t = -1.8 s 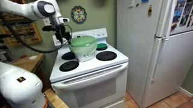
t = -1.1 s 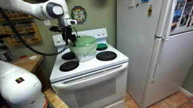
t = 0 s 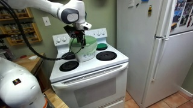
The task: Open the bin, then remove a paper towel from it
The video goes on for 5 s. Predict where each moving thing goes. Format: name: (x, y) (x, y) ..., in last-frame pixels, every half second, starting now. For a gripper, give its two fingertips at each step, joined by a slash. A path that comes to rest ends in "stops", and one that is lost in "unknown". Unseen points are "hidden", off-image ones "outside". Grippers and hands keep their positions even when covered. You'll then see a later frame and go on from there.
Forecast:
green bin lid: (83, 41) (83, 41) (83, 41) (83, 41) (83, 41) (82, 38) (81, 33) (79, 30) (78, 29) (77, 29) (76, 28)
gripper: (83, 48)/(79, 43) (84, 48)/(80, 41) (84, 49)/(81, 41) (84, 48)/(81, 40) (85, 46)/(82, 38) (85, 41)/(82, 33) (83, 32)/(79, 24) (83, 25)/(79, 18) (81, 22)/(77, 15) (81, 20)/(76, 13) (80, 19)/(76, 11)

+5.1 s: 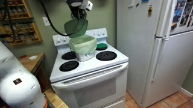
gripper: (80, 19)/(76, 11) (84, 20)/(79, 12) (90, 23)/(86, 17) (90, 24)/(84, 18) (88, 27)/(81, 23) (87, 30)/(79, 26) (86, 32)/(77, 29) (87, 35)/(79, 33) (87, 35)/(79, 34) (86, 36)/(79, 38) (87, 37)/(79, 39)

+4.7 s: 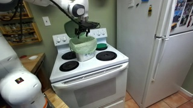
gripper: (86, 37)/(79, 39) (87, 40)/(79, 42) (87, 45)/(80, 47) (88, 47)/(81, 50) (88, 49)/(83, 51) (87, 47)/(86, 47) (87, 42)/(87, 42) (86, 43)/(83, 44) (88, 46)/(81, 48) (88, 48)/(81, 51) (88, 50)/(83, 52)

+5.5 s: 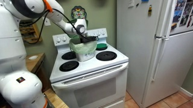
gripper: (88, 50)/(83, 53) (87, 50)/(85, 51) (87, 48)/(87, 48) (87, 47)/(87, 47) (87, 48)/(87, 48) (87, 48)/(86, 48) (86, 50)/(81, 52) (87, 52)/(80, 54) (85, 54)/(82, 55) (84, 51)/(84, 51) (86, 43)/(86, 43)

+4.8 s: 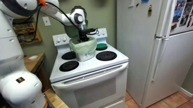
white paper towel: hidden (84, 39) (84, 37) (84, 37) (84, 39) (85, 40) (85, 41) (86, 39) (88, 37) (89, 35) (94, 38)
gripper: (85, 47)/(85, 47) (86, 37)/(86, 37) (87, 35)/(86, 35) (86, 35)/(86, 35) (86, 35)/(86, 36) (87, 36)/(85, 37) (89, 39)/(84, 41) (88, 41)/(86, 42) (88, 39)/(87, 39) (90, 31)/(90, 31) (96, 34)/(96, 34)

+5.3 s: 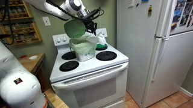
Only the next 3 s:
white paper towel: (97, 39) (98, 46) (94, 54) (91, 58) (90, 60) stops
gripper: (96, 35)/(96, 35) (98, 42)/(98, 42) (94, 51)/(94, 51) (93, 52)/(91, 53) (96, 48)/(90, 50) (96, 35)/(88, 38) (90, 29)/(81, 31)

